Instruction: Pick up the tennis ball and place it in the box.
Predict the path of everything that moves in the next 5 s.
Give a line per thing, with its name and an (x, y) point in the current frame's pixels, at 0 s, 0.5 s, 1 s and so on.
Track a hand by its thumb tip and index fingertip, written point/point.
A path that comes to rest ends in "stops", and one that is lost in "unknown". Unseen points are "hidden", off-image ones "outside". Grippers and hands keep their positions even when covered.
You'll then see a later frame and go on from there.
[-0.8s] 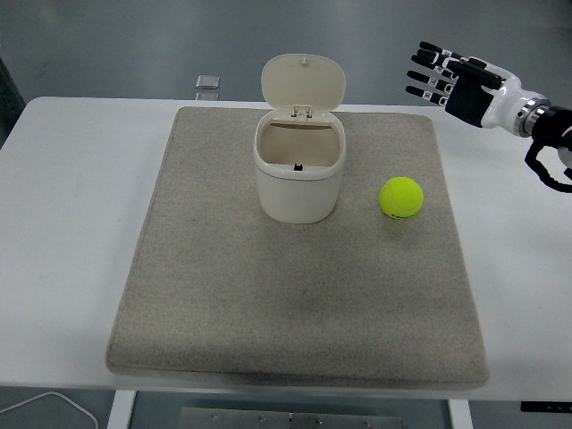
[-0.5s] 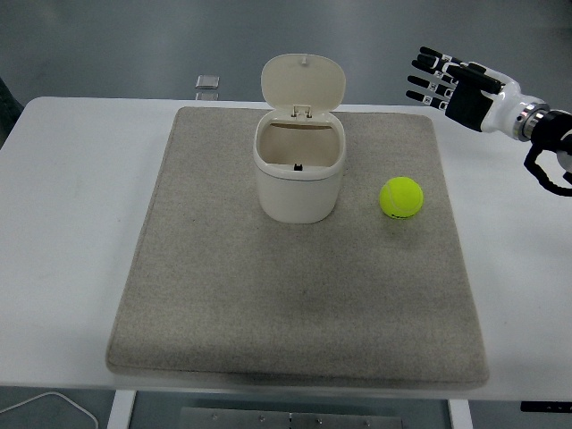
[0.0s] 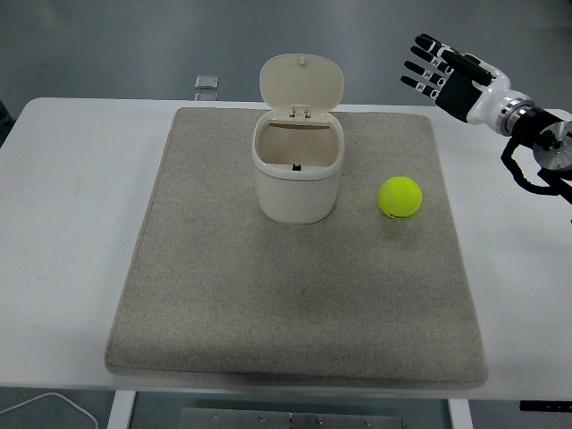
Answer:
black and white robot hand: (442, 55)/(421, 36) (451, 50)/(429, 32) (448, 54)/(428, 30) (430, 77)/(414, 43) (406, 108)/(404, 68) (408, 138)/(397, 88) (410, 183)/(381, 133) (411, 203)/(376, 155) (407, 214)/(371, 165) (403, 225)/(368, 182) (404, 224)/(377, 197)

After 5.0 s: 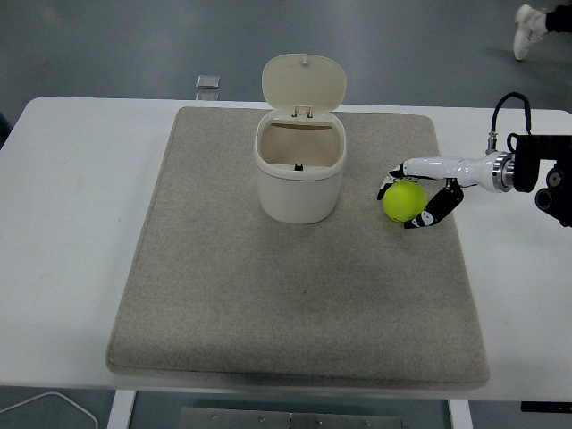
yellow tennis ball: (405, 201) (402, 171) (381, 144) (344, 127) (327, 122) (316, 122) (314, 140) (311, 163) stops
black and white robot hand: (404, 225)/(377, 198) (398, 196)/(372, 167) (376, 172)/(348, 140) (339, 157)/(311, 123) (320, 152)/(294, 117) (310, 151)/(283, 117) (312, 154)/(278, 107) (315, 161)/(274, 104) (352, 130)/(323, 80) (382, 99)/(366, 55) (418, 83)/(400, 44)

